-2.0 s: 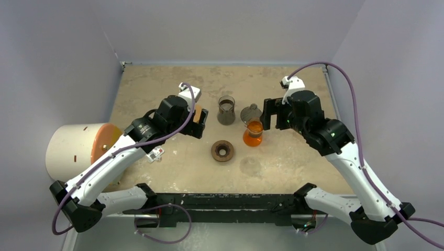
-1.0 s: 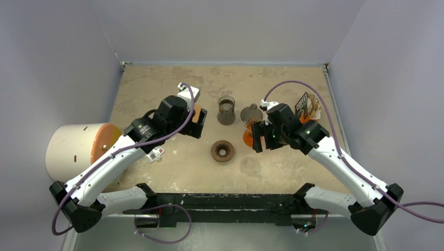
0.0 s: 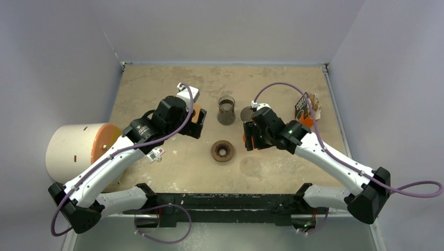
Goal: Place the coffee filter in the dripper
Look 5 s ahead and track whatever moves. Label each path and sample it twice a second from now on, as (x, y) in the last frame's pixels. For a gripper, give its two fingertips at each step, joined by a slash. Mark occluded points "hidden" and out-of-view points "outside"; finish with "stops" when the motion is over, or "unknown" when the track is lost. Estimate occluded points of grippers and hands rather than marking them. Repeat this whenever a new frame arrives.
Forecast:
clear ribbed glass dripper: (250, 166) (250, 166) (250, 166) (250, 166) (252, 167) (265, 164) (280, 154) (284, 145) stops
robot's right gripper: (246, 145)/(260, 142) (247, 159)/(260, 155) (244, 162)/(255, 159) (247, 162)/(256, 159) (249, 161)/(256, 160) (261, 158)/(267, 157) (277, 145)/(283, 146) (283, 137)/(290, 139) (281, 133)/(294, 137) (282, 114)/(297, 118) (262, 114)/(276, 115)

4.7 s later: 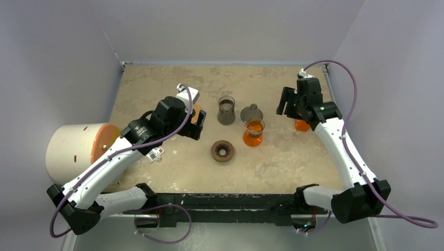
orange glass carafe: (253, 134) (253, 134) (253, 134) (253, 134) (254, 137) (255, 140) (257, 146) (259, 150) stops
robot's left gripper: (180, 118)/(202, 128) (181, 118)/(202, 128) (181, 119)/(202, 128) (181, 119)/(203, 128) (182, 119)/(203, 128) (184, 122)/(205, 130) (193, 135)/(212, 139) (200, 148)/(218, 147) (204, 152)/(220, 151) (209, 152)/(221, 151) (213, 152)/(218, 151)
robot's right gripper: (278, 110)/(293, 113) (259, 117)/(271, 118) (259, 121)/(270, 121) (262, 125)/(267, 124) (264, 125)/(264, 125) (266, 131)/(266, 131) (269, 139)/(269, 139) (271, 142)/(271, 142) (270, 144)/(270, 144) stops

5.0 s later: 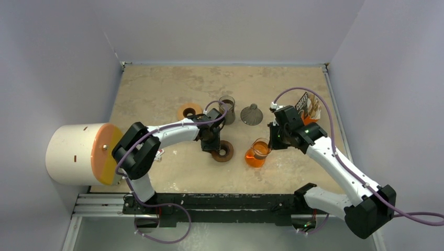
orange glass carafe: (257, 153) (250, 155) (243, 157) (233, 157) (228, 158) stops
dark wooden ring: (223, 151) (215, 146) (208, 140) (195, 137) (188, 140) (187, 141) (187, 141) (202, 141) (220, 143) (228, 149) (228, 150)
robot's left gripper: (213, 152)/(218, 151) (212, 152)/(217, 151) (199, 142)/(205, 141) (182, 138)/(188, 138) (176, 141)/(182, 141) (175, 142)/(181, 141) (175, 142)/(182, 141) (191, 140)/(197, 141) (210, 139)/(216, 141) (218, 145)/(224, 147) (220, 146)/(225, 148)
robot's right gripper: (269, 146)/(269, 146) (268, 147)/(268, 147) (253, 147)/(253, 147) (238, 146)/(238, 146) (235, 148)/(235, 148) (233, 149)/(235, 148) (232, 147)/(237, 145) (241, 139)/(254, 135) (257, 150)/(277, 146) (260, 155)/(279, 152) (258, 157)/(277, 154)

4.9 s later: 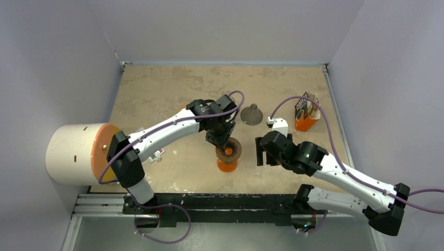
robot's left gripper: (219, 146)/(225, 148) (219, 145)/(225, 148) (219, 147)/(224, 150) (218, 149)/(224, 151) (219, 150)/(224, 152) (217, 149)/(225, 152) (215, 143)/(226, 149) (206, 137)/(207, 137) (208, 147)/(209, 147) (210, 149)/(210, 149) (211, 149)/(211, 149)
robot's right gripper: (258, 157)/(277, 154) (257, 157)/(276, 154) (256, 157)/(275, 154) (256, 157)/(274, 154) (256, 157)/(274, 154) (255, 157)/(274, 154) (254, 158)/(273, 155) (255, 156)/(257, 155) (247, 156)/(247, 156) (242, 155)/(242, 155) (241, 153)/(241, 153)

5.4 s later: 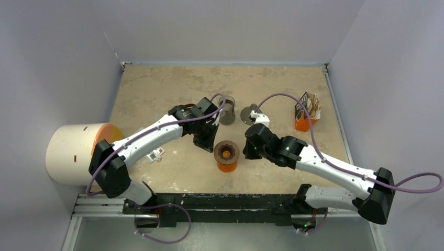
robot's left gripper: (212, 151)/(213, 151) (213, 150)/(214, 151) (213, 148)/(214, 148) (207, 145)/(208, 146) (205, 144)/(206, 144) (205, 144)/(206, 144) (202, 141)/(203, 142) (191, 131)/(199, 134) (179, 124)/(198, 131) (177, 127)/(197, 135) (177, 127)/(198, 135)
robot's right gripper: (244, 151)/(244, 151) (247, 150)/(247, 150) (245, 155)/(245, 155) (236, 165)/(236, 165) (236, 164)/(236, 164) (236, 162)/(236, 162) (244, 157)/(244, 157) (248, 144)/(254, 141) (261, 129)/(278, 126) (274, 131)/(295, 133) (278, 131)/(296, 136)

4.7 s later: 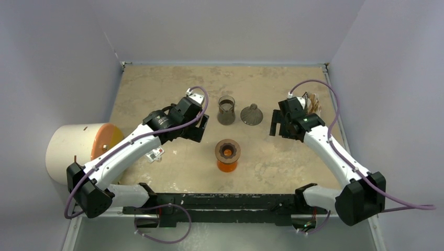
clear ribbed glass dripper: (284, 144) (284, 144) (284, 144) (284, 144) (284, 143) (272, 128) (258, 115) (240, 108) (219, 110) stops
robot's left gripper: (177, 127)/(198, 134) (177, 127)/(198, 135) (176, 127)/(198, 135) (176, 127)/(198, 135) (176, 127)/(198, 135) (175, 126)/(197, 133) (179, 122)/(201, 129) (201, 124)/(217, 130) (209, 121)/(220, 128) (215, 117)/(218, 123) (216, 117)/(217, 119)
robot's right gripper: (275, 133)/(296, 136) (278, 131)/(295, 135) (279, 133)/(293, 137) (282, 135)/(291, 137) (284, 135)/(290, 137) (283, 119)/(289, 121) (269, 110)/(274, 110) (252, 104)/(255, 103) (232, 105)/(234, 104) stops

